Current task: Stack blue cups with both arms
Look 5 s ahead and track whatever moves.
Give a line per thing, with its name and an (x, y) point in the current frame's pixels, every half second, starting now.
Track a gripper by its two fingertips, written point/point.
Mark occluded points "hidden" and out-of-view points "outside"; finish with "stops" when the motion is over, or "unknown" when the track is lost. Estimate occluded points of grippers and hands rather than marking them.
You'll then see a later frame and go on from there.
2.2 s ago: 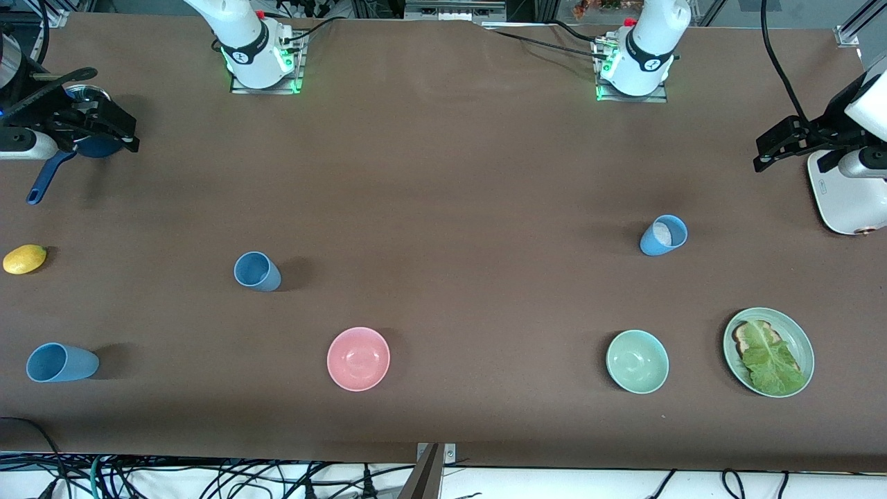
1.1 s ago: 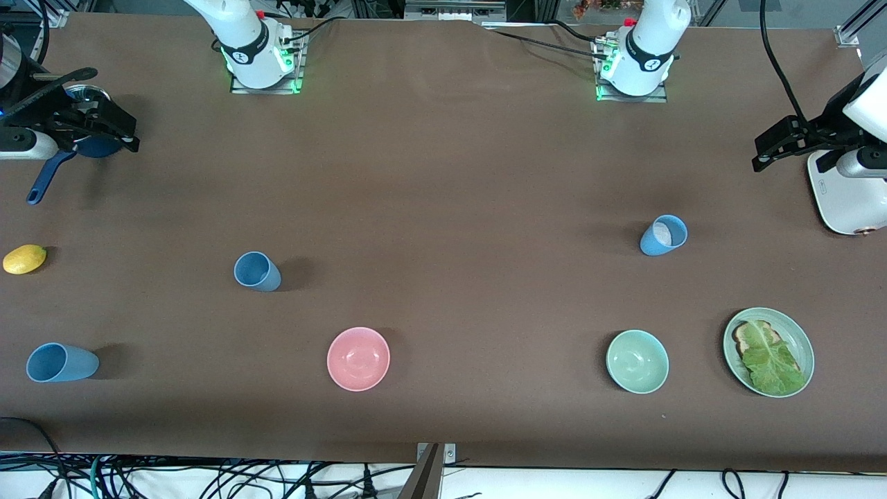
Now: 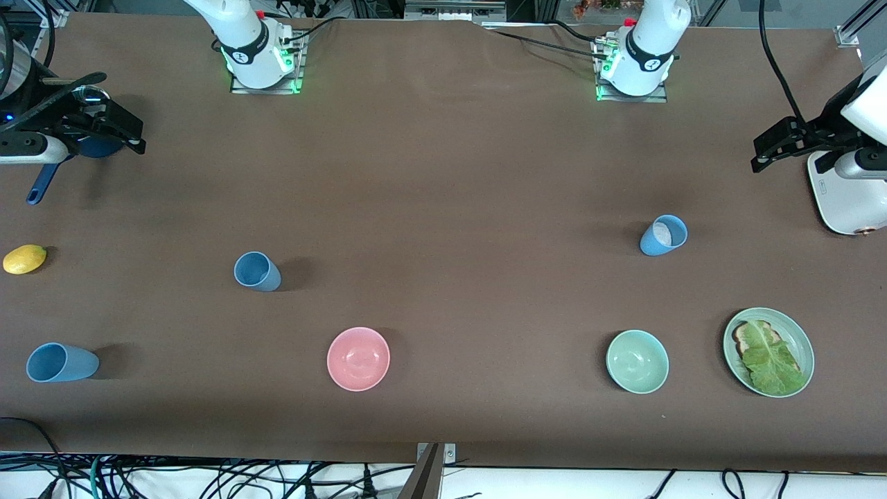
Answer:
robot's left gripper: (755, 167)/(814, 168) (740, 205)/(796, 206) (715, 241)/(766, 241) (694, 256)/(741, 257) (676, 263)/(719, 264) (676, 265)/(718, 264) (676, 264)/(716, 263) (668, 259)/(706, 258) (685, 255)/(725, 255) (685, 245)/(725, 246) (677, 240)/(715, 241)

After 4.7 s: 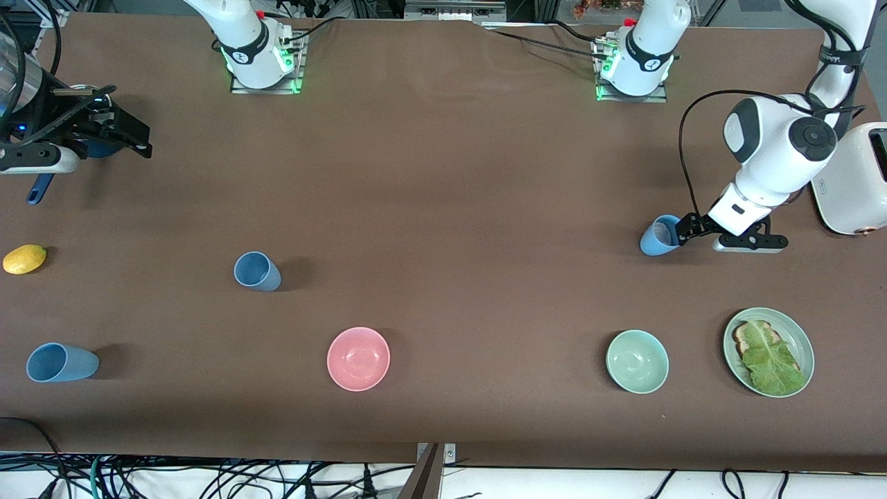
blue cup with white contents: (663, 236) (664, 237) (665, 238) (668, 245) (668, 245) (673, 236) (671, 226) (634, 215) (575, 199) (528, 187) (497, 203)
robot's left gripper: (682, 243)/(721, 244) (676, 240)/(715, 241) (679, 244)/(699, 245) (685, 247)/(688, 247) (684, 246)/(687, 246) (683, 241)/(686, 241) (694, 226)/(697, 225) (653, 213)/(655, 213) (590, 195)/(593, 194) (540, 181)/(542, 180) (504, 196)/(506, 195)

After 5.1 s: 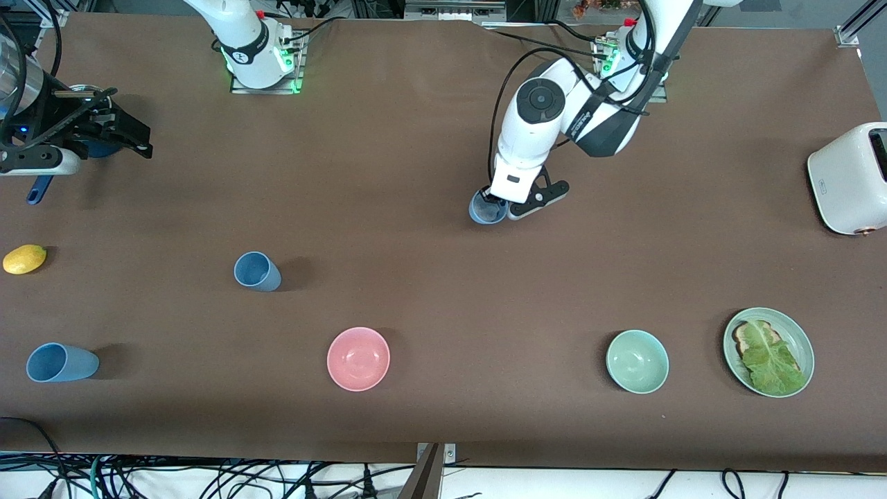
robot's left gripper: (501, 201)/(503, 200) (494, 213)/(496, 212) (492, 218)/(494, 217) (486, 223)/(499, 215) (474, 225)/(500, 208) (482, 217)/(511, 198) (511, 201)/(543, 179) (582, 205)/(621, 186) (642, 209)/(686, 195) (701, 213)/(749, 209) (742, 207)/(792, 206)
robot's right gripper: (89, 153)/(148, 153) (90, 153)/(148, 153) (90, 154)/(148, 153) (90, 154)/(148, 153) (90, 154)/(148, 153) (100, 164)/(157, 163) (137, 203)/(188, 201) (159, 249)/(207, 245) (183, 278)/(225, 274) (205, 274)/(231, 271) (211, 271)/(236, 269)

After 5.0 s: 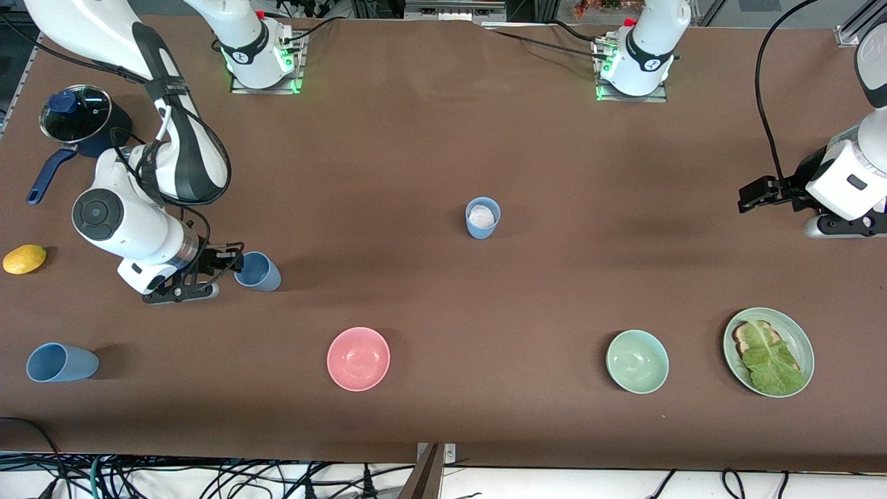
empty blue cup: (256, 270) (258, 271) (263, 272) (267, 272) (307, 254) (363, 231) (420, 208) (476, 185) (486, 189) (486, 198) (486, 204)
robot's left gripper: (742, 207)/(792, 206) (751, 194)/(803, 192) (756, 193)/(808, 192) (755, 193)/(808, 193) (756, 193)/(810, 193) (759, 192)/(814, 193) (751, 180)/(809, 183) (738, 178)/(797, 183) (743, 179)/(802, 182) stops
robot's right gripper: (211, 271)/(236, 269) (218, 274)/(239, 271) (236, 275)/(239, 274) (244, 277)/(245, 276) (272, 256)/(274, 256) (364, 218)/(366, 218) (436, 186)/(438, 186) (463, 176)/(465, 176) (464, 187)/(466, 187) (466, 197)/(468, 197) (468, 196)/(470, 196)

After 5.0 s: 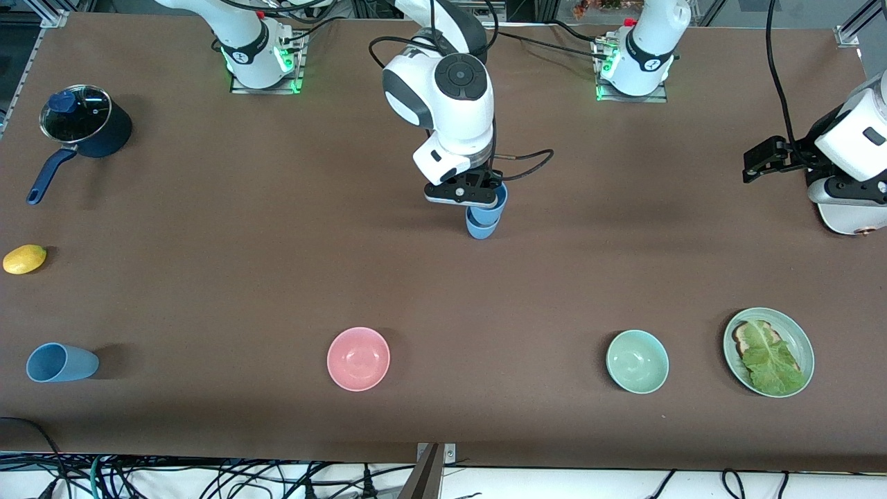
robot's left gripper: (747, 176)/(805, 180) (747, 176)/(805, 180) (747, 176)/(805, 180) (747, 176)/(806, 180) (755, 166)/(816, 169) (755, 162)/(816, 165) (752, 157)/(811, 160) stops
robot's right gripper: (468, 196)/(470, 196) (467, 197)/(469, 197) (463, 197)/(472, 198) (434, 197)/(473, 203) (300, 193)/(351, 199) (137, 161)/(192, 165) (82, 154)/(137, 155) stops

